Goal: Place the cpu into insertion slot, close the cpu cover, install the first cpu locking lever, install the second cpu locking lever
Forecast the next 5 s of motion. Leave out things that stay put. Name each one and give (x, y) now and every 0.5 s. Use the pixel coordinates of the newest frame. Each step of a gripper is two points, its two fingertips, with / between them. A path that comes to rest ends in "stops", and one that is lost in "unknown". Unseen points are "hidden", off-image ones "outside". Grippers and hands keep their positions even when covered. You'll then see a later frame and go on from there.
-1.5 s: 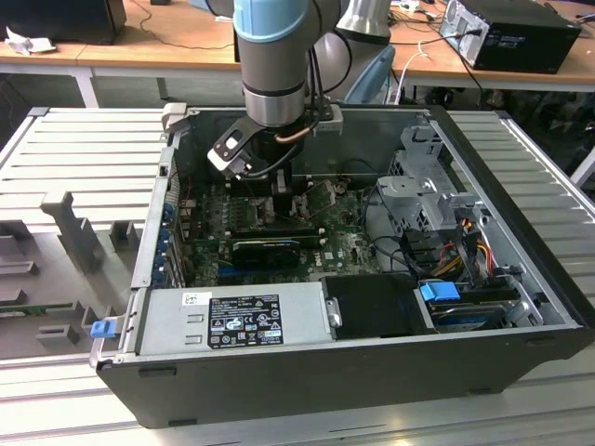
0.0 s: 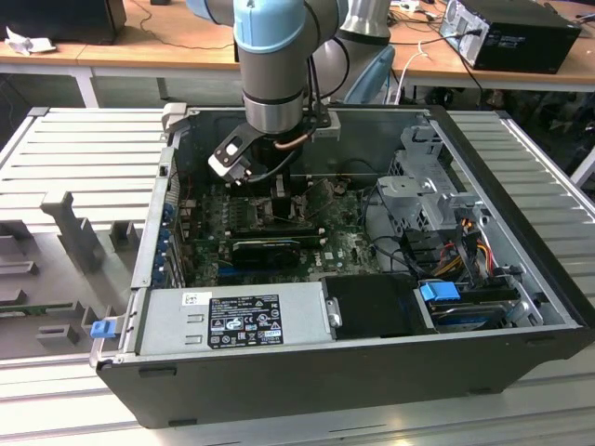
gripper: (281, 223)/(279, 204) (281, 223)/(279, 201) (281, 215)/(280, 204) (281, 208)/(281, 208) (281, 207)/(281, 207) (281, 206)/(281, 205) stops

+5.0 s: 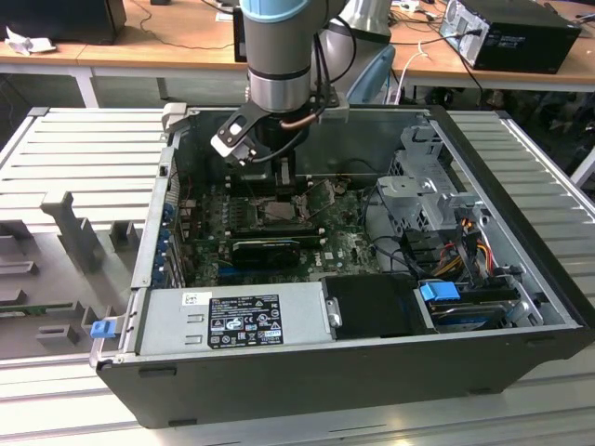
gripper: (284, 202)/(284, 202) (284, 200)/(284, 200) (284, 197)/(284, 197) (287, 197)/(287, 197) (287, 196)/(287, 196) (289, 195)/(289, 195) (290, 190)/(290, 190) (294, 188)/(294, 187) (299, 186)/(299, 185) stops

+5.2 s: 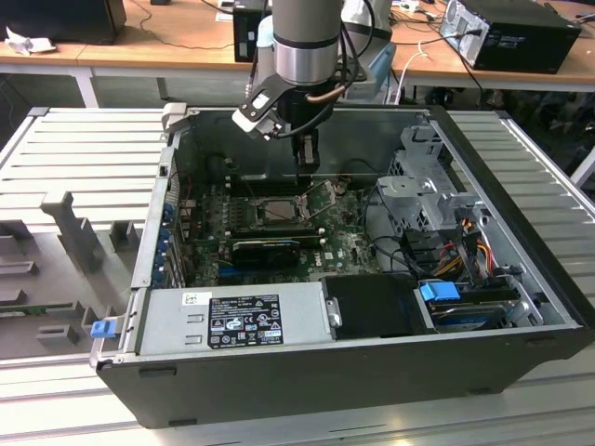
gripper: (304, 185)/(304, 185) (306, 185)/(306, 185) (308, 185)/(308, 185) (311, 185)/(311, 185) (314, 185)/(314, 185) (315, 184)/(315, 184) (322, 184)/(322, 184) (325, 184)/(325, 184) (327, 184)/(327, 184) stops

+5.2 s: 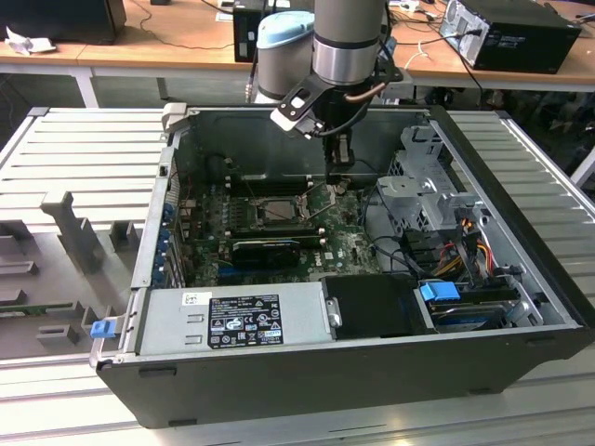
gripper: (332, 184)/(332, 184) (334, 184)/(334, 184) (335, 184)/(335, 184) (338, 184)/(337, 184) (342, 187)/(342, 186) (346, 191)/(346, 191) (344, 194)/(344, 193) (341, 194)/(341, 194) stops

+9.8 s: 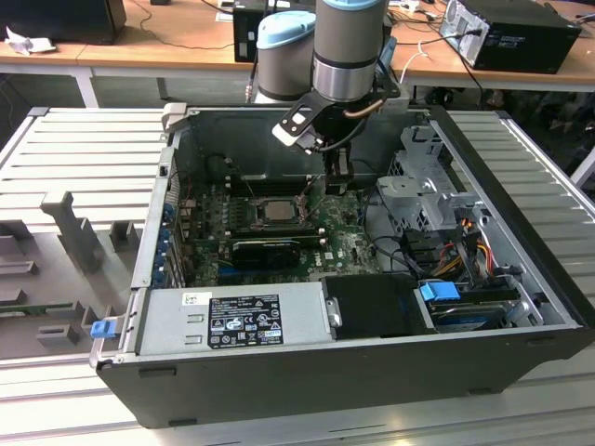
gripper: (332, 194)/(332, 194) (331, 194)/(331, 194) (330, 194)/(330, 194) (330, 194)/(330, 194) (329, 194)/(329, 194) (328, 194)/(328, 194) (327, 194)/(327, 194) (324, 194)/(324, 194) (321, 194)/(321, 194) (318, 194)/(318, 194) (316, 194)/(316, 194)

